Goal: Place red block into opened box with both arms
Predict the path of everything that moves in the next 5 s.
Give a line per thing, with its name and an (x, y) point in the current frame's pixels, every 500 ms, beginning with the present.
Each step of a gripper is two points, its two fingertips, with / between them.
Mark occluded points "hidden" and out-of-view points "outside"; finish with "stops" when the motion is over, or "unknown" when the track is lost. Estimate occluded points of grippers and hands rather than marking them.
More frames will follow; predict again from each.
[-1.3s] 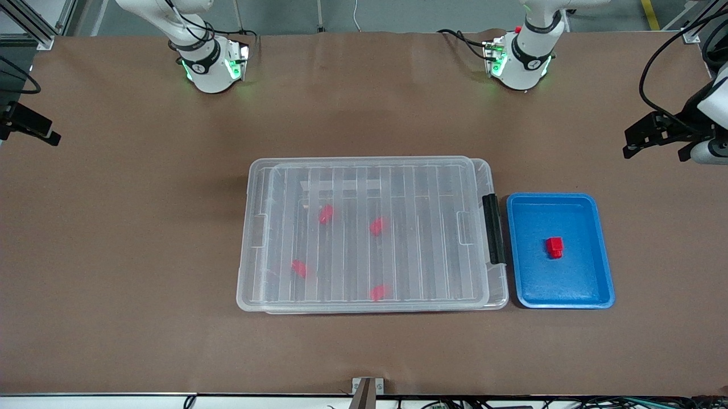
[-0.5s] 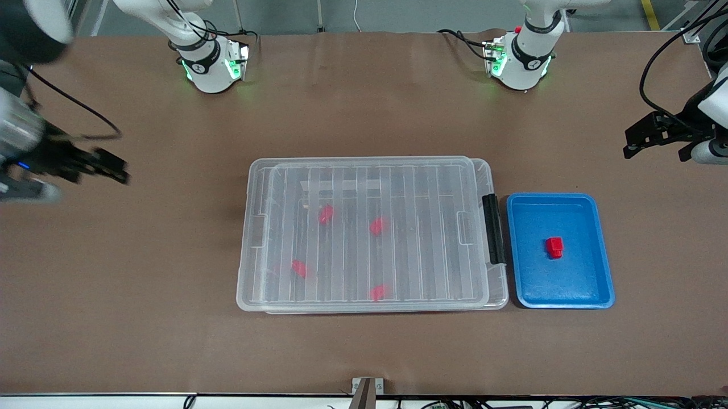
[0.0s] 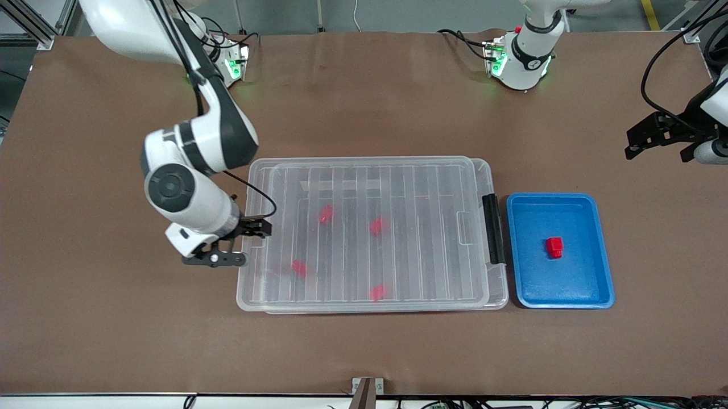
clear plastic lid: (363, 234) (363, 234) (363, 234) (363, 234) (346, 235) (316, 236) (289, 237) stops
red block: (554, 247) (554, 247) (554, 247) (554, 247) (554, 248) (555, 249) (557, 251) (539, 248) (527, 245) (453, 235) hidden
robot's left gripper: (629, 156)/(679, 158) (609, 190)/(655, 192) (577, 226)/(614, 226) (556, 238)/(588, 237) (541, 250)/(569, 246) (542, 249)/(561, 246) (548, 249)/(559, 248) (558, 246)/(571, 246) (490, 237)/(503, 236) (443, 231)/(456, 231) (439, 235)/(450, 236)
robot's right gripper: (225, 233)/(262, 234) (226, 240)/(262, 240) (222, 240)/(258, 239) (217, 243)/(253, 241) (201, 248)/(237, 245) (168, 252)/(205, 247) (136, 256)/(173, 249) (127, 258)/(166, 249) (117, 260)/(157, 251) (51, 216)/(96, 223) (11, 150)/(55, 161)

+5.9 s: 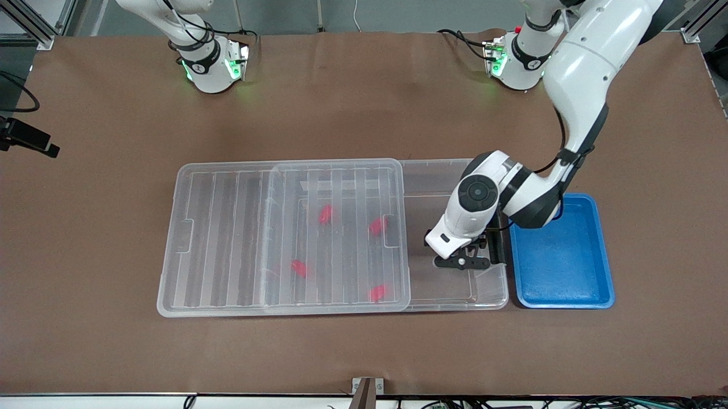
clear plastic lid: (287, 237) (287, 237) (287, 237) (288, 237) (293, 236) (314, 236) (338, 235) (363, 234) stops
robot's left gripper: (435, 247)/(468, 248) (453, 233)/(491, 235) (539, 212)/(583, 215) (601, 177)/(651, 178) (623, 173)/(671, 172) (622, 172)/(671, 172) (624, 167)/(672, 167) stops
robot's right gripper: (11, 147)/(56, 153) (17, 158)/(51, 160) (103, 240)/(104, 240) (159, 250)/(159, 250) (168, 251)/(168, 251) (192, 250)/(193, 249) (221, 250)/(222, 250) (242, 249)/(243, 249) (234, 253)/(239, 252) (102, 225)/(137, 232) (13, 131)/(59, 138)

